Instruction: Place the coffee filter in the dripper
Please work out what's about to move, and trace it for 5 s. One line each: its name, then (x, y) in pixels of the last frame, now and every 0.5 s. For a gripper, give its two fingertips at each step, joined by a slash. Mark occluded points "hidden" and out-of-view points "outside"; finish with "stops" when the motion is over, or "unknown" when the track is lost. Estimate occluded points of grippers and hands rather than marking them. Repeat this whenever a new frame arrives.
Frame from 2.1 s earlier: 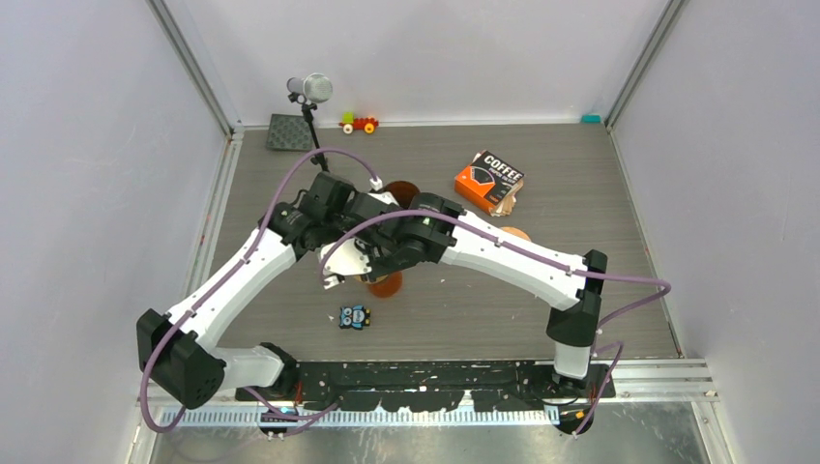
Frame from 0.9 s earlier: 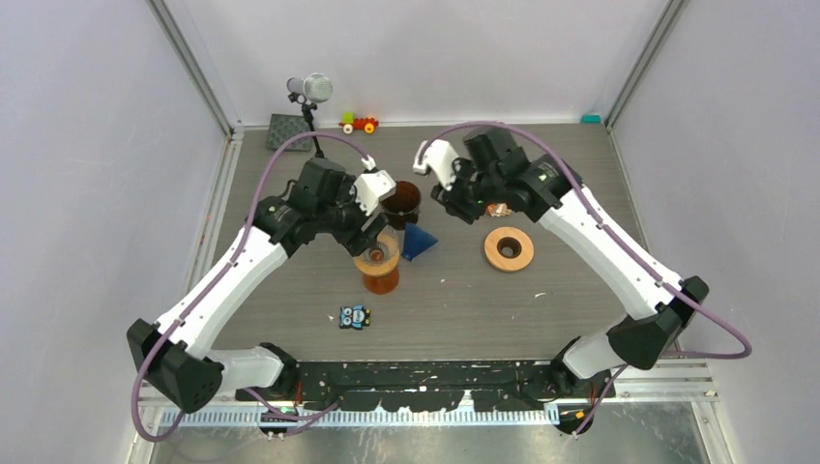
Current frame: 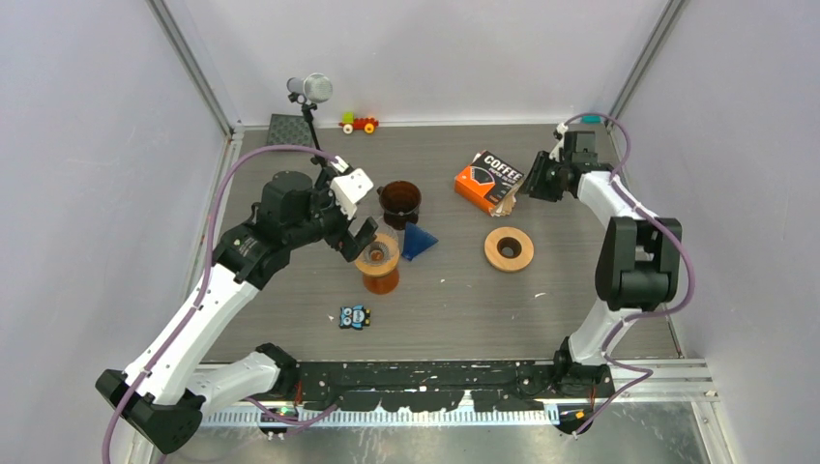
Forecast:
orange coffee filter box: (489, 182) (488, 181) (487, 181) (487, 181) (487, 181) (486, 180) (487, 177) (499, 174) (514, 175) (504, 196) (504, 196)
robot's right gripper: (520, 191)/(530, 194) (519, 183)/(526, 187) (515, 184)/(523, 191) (510, 173)/(518, 182) (502, 178)/(511, 187) (497, 182)/(503, 188) (499, 177)/(499, 178) (510, 162)/(510, 162) (523, 165)/(523, 165) (505, 185)/(505, 185) (493, 183)/(500, 179)

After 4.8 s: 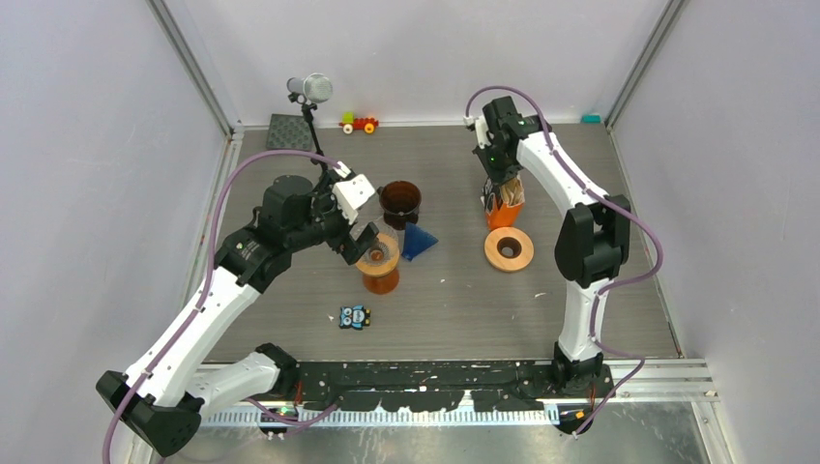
robot's right gripper: (496, 186)/(499, 184) (492, 176)/(503, 171) (507, 162)/(514, 160) (509, 175)/(514, 173) (509, 180)/(512, 179) (510, 175)/(510, 175) (507, 168)/(516, 165) (520, 166)/(528, 163) (515, 170)/(521, 169) stops

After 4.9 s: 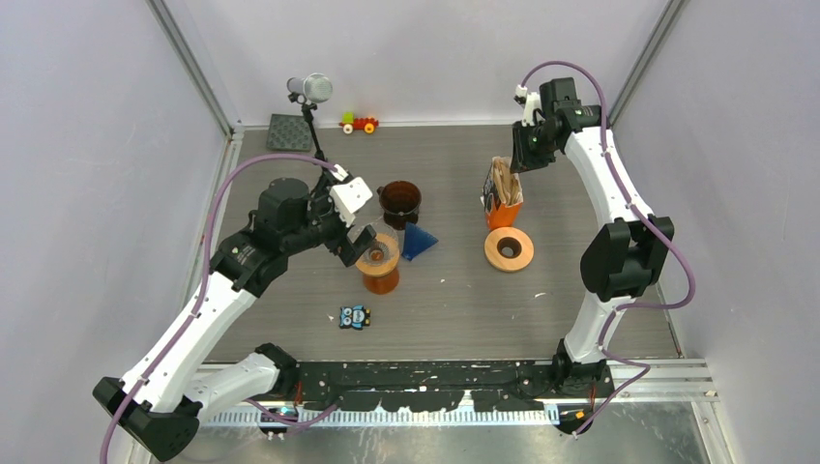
brown paper coffee filter: hidden hidden (510, 182) (510, 167) (517, 137) (483, 155) (422, 224) (415, 242) (413, 241) (412, 239) (418, 222)
robot's left gripper: (351, 203)/(376, 239) (351, 203)/(376, 239) (351, 203)/(376, 239) (351, 203)/(376, 239) (353, 196)/(379, 231) (367, 178)/(392, 216) (382, 190)/(390, 236) (415, 215)/(414, 240) (418, 234)/(418, 236) (409, 232)/(409, 233) (413, 211)/(413, 211)
robot's right gripper: (512, 171)/(518, 170) (511, 172)/(515, 171) (514, 172)/(515, 172) (517, 150)/(517, 150) (523, 129)/(523, 129) (481, 159)/(481, 159) (441, 219)/(441, 219) (436, 229)/(436, 229) (436, 224)/(436, 223) (454, 237)/(458, 221) (450, 249)/(450, 241)

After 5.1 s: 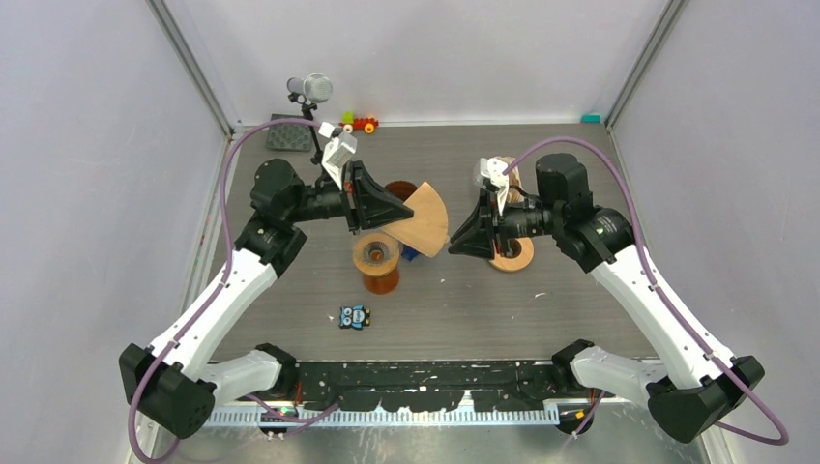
brown paper coffee filter: (419, 219) (419, 221) (420, 224) (421, 222) (423, 220) (441, 185) (460, 169) (463, 170) (466, 172) (464, 173) (462, 178)
robot's left gripper: (413, 210)/(413, 210) (413, 210)/(413, 211) (413, 214)/(413, 215) (414, 215)/(414, 216) (414, 210)/(414, 211) (404, 172)/(417, 190) (431, 175)/(456, 196) (441, 174)/(465, 195) (442, 171)/(462, 190) (440, 168)/(458, 184) (436, 165)/(458, 184)
robot's right gripper: (449, 248)/(450, 239) (447, 241)/(448, 234) (446, 239)/(447, 234) (434, 229)/(434, 225) (431, 222)/(431, 222) (449, 190)/(449, 190) (464, 173)/(464, 173) (462, 177)/(462, 177) (462, 179)/(462, 179) (463, 181)/(463, 181) (464, 186)/(464, 186)

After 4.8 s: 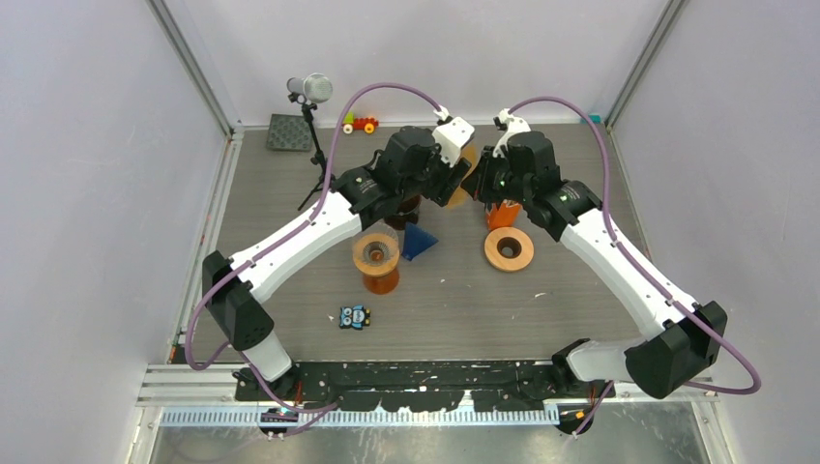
brown paper coffee filter: (463, 177) (461, 181) (459, 184) (460, 184) (461, 182) (459, 183) (453, 189) stops
robot's left gripper: (437, 166)/(458, 183) (437, 167)/(458, 184) (447, 178)/(451, 182) (449, 180)/(450, 181) (443, 179)/(444, 180) (443, 179)/(444, 180) (444, 180)/(445, 181) (443, 183)/(444, 184) (439, 180)/(440, 181) stops

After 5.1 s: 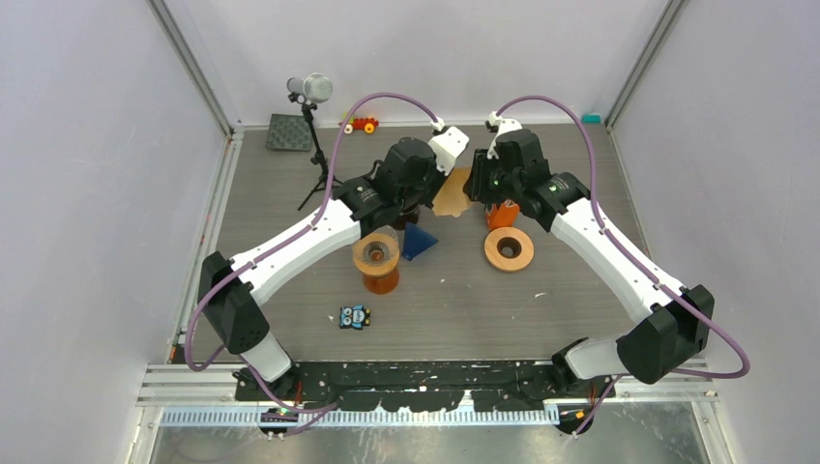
brown paper coffee filter: (451, 192) (446, 194) (426, 196) (390, 228) (376, 240) (371, 245) (368, 251) stops
robot's left gripper: (437, 179)/(438, 180) (435, 182)/(435, 183) (421, 184)/(421, 185) (385, 219)/(386, 219) (367, 237)/(367, 238) (368, 233)/(369, 234) (373, 239)/(373, 240) (375, 239)/(375, 239) (377, 241)/(377, 242) (377, 242)/(377, 243) (370, 240)/(372, 242)
robot's right gripper: (466, 189)/(475, 188) (462, 192)/(476, 190) (449, 200)/(465, 190) (454, 224)/(464, 198) (437, 240)/(441, 211) (417, 267)/(413, 233) (399, 280)/(391, 248) (396, 274)/(388, 242) (398, 268)/(390, 236) (396, 271)/(387, 241) (397, 275)/(389, 250)

